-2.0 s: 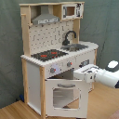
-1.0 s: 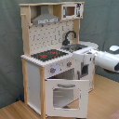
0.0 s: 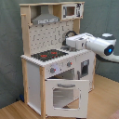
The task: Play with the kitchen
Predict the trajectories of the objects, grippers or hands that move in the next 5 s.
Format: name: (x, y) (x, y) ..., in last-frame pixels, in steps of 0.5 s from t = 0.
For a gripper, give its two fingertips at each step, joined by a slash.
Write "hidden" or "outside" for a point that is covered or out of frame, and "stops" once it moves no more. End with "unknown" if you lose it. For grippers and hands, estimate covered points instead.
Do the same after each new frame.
white robot gripper: (66, 37)/(75, 35) (65, 32)/(74, 30) (64, 28)/(73, 26) (62, 25)/(71, 24) (60, 23)/(69, 22) (58, 22)/(67, 20) (57, 21)/(66, 19) (56, 19)/(65, 18) (56, 18)/(65, 17) (59, 17)/(66, 16) (62, 16)/(67, 16)

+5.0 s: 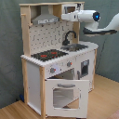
white toy microwave door: (72, 11) (72, 11) (73, 11) (74, 11) (75, 11) stops
white robot gripper: (62, 16)/(67, 16) (65, 16)/(67, 15) (67, 16)/(69, 15) (69, 16)/(71, 15) (71, 16)/(73, 16) (72, 16)/(75, 16) (71, 17)/(77, 15) (72, 14)/(80, 13) (74, 10)/(81, 9) (73, 8)/(80, 7) (72, 6)/(80, 5)

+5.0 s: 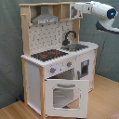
white robot gripper: (72, 6)/(80, 5) (70, 3)/(78, 3) (69, 1)/(76, 1) (67, 1)/(74, 1) (65, 0)/(72, 1) (64, 1)/(71, 2) (64, 1)/(70, 3) (64, 1)/(69, 4) (65, 2)/(69, 6) (64, 4)/(68, 8) (63, 5)/(67, 10)

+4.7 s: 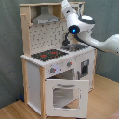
white robot gripper: (63, 4)/(67, 9) (63, 5)/(66, 10) (63, 6)/(65, 12) (62, 7)/(64, 13) (60, 7)/(61, 13) (58, 8)/(59, 14) (58, 7)/(59, 13) (60, 6)/(60, 13) (65, 5)/(63, 12) (67, 4)/(65, 10) (68, 3)/(67, 9)

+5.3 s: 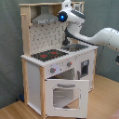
white toy microwave door: (78, 12) (78, 12) (78, 12) (79, 12) (80, 12) (81, 12) (82, 12) stops
white robot gripper: (68, 3)/(67, 9) (69, 3)/(68, 9) (69, 3)/(69, 9) (71, 4)/(72, 10) (73, 4)/(74, 10) (75, 5)/(76, 11) (78, 4)/(79, 11) (75, 5)/(77, 11) (72, 6)/(74, 12) (69, 8)/(72, 14) (68, 12)/(71, 18)

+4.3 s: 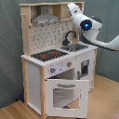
white robot gripper: (70, 7)/(72, 13) (68, 11)/(71, 17) (67, 15)/(70, 20) (63, 22)/(68, 26) (59, 36)/(64, 38) (56, 51)/(62, 53) (54, 66)/(61, 68) (55, 73)/(61, 76) (55, 78)/(61, 82) (54, 79)/(60, 83) (54, 79)/(59, 83)

